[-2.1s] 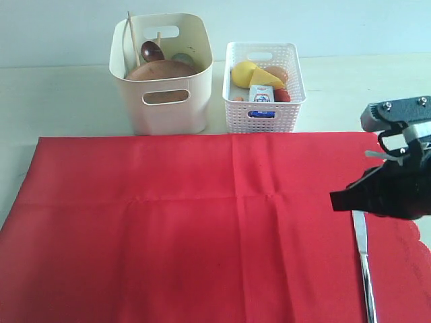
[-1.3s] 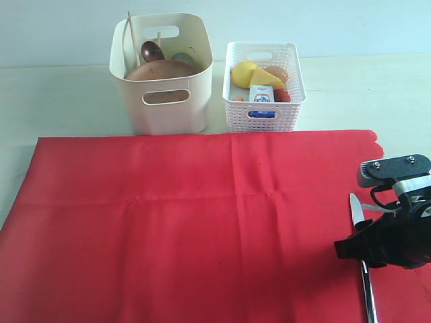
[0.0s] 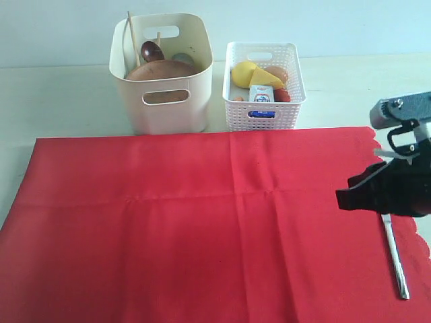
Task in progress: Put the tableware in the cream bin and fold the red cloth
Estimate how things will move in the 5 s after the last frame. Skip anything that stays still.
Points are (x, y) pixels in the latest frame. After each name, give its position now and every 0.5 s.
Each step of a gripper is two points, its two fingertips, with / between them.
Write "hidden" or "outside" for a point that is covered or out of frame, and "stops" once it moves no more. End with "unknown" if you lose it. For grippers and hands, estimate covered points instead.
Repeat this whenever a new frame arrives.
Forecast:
silver table knife: (389, 234) (391, 230) (394, 224) (393, 189) (370, 139) (349, 135) (375, 206) (383, 236) (378, 231) (385, 204) (398, 166)
robot's right gripper: (349, 187)/(364, 184) (378, 237)/(413, 234) (392, 229)/(401, 228) (396, 199)/(405, 199) (382, 142)/(391, 142) (326, 117)/(334, 116) (385, 226)/(394, 226) (363, 232)/(412, 228) (361, 224)/(388, 222) (365, 215)/(373, 214) (385, 148)/(395, 148)

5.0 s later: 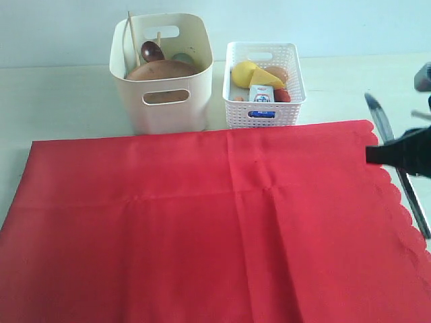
silver table knife: (398, 166) (251, 24) (185, 28) (158, 68) stops
red scalloped cloth: (213, 229) (213, 229) (213, 229) (213, 229) (213, 229) (213, 229) (213, 229) (213, 229) (213, 229) (188, 222) (184, 217)
robot's left gripper: outside outside outside outside outside outside outside outside/(30, 211) (21, 214)/(69, 209) (24, 184)/(28, 184) (136, 120)/(140, 121)
robot's right gripper: (385, 148)/(395, 148) outside outside outside (333, 74)/(333, 74) (321, 167)/(321, 167) (312, 172)/(313, 171) (312, 171)/(312, 171) (312, 171)/(312, 171) (313, 179)/(314, 179) (337, 145)/(338, 145)

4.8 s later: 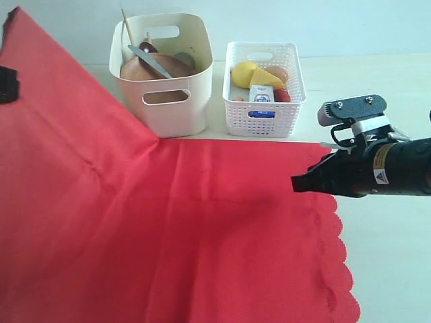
red scalloped cloth: (152, 212) (232, 224) (242, 236) (244, 236) (245, 236) (246, 236) (246, 236) (255, 239) (258, 240) (258, 240) (313, 234)
robot's left gripper: (23, 89)/(27, 90) (273, 137)/(277, 138) (301, 155)/(363, 183) (144, 91)/(147, 92) (152, 181)/(153, 182) (154, 180)/(155, 181) (154, 179)/(156, 181) (147, 181)/(149, 182) (147, 181)/(149, 182) (147, 181)/(149, 183) (140, 183)/(142, 184)
robot's right gripper: (309, 174)/(309, 174) (376, 118)/(377, 118) (376, 121)/(377, 121) (280, 175)/(280, 175) (295, 239)/(295, 239) (357, 205)/(358, 205) (246, 226)/(246, 226) (319, 286)/(319, 286) (344, 231)/(344, 231) (250, 257)/(251, 257) (320, 237)/(320, 237)

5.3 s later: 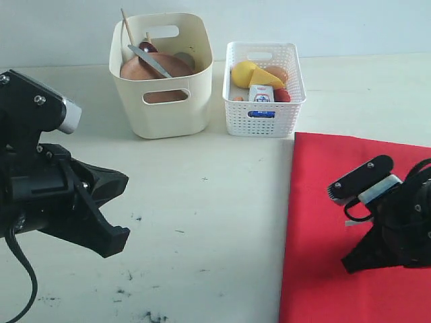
red scalloped cloth: (377, 234) (377, 231) (374, 200) (372, 180) (375, 167) (379, 147) (376, 133) (370, 118) stops
robot's left gripper: (140, 182)/(142, 184) (139, 183)/(141, 184) (133, 191)/(135, 192) (133, 191)/(134, 192) (133, 191)/(134, 192) (133, 189)/(135, 190) (133, 191)/(135, 192) (137, 190)/(138, 192) (94, 184)/(96, 185) outside outside
robot's right gripper: (396, 239)/(397, 239) (383, 202)/(383, 202) (380, 156)/(380, 156) (378, 93)/(378, 93) (382, 114)/(382, 114) (401, 90)/(402, 90) (382, 108)/(382, 108) (373, 94)/(373, 94) (390, 51)/(391, 51) (365, 64)/(365, 64) (365, 64)/(365, 64)

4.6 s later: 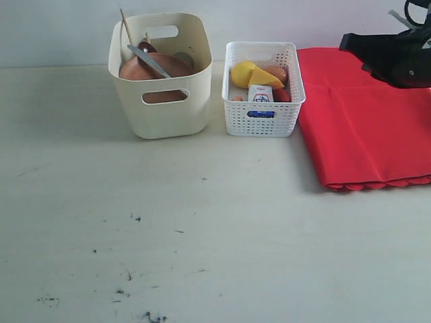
robot's right gripper: (365, 64)/(365, 64) (365, 64)/(365, 64) (365, 64)/(365, 64) (365, 64)/(365, 64) (365, 64)/(365, 64) (365, 64)/(365, 64) (378, 97)/(378, 97) outside outside outside outside

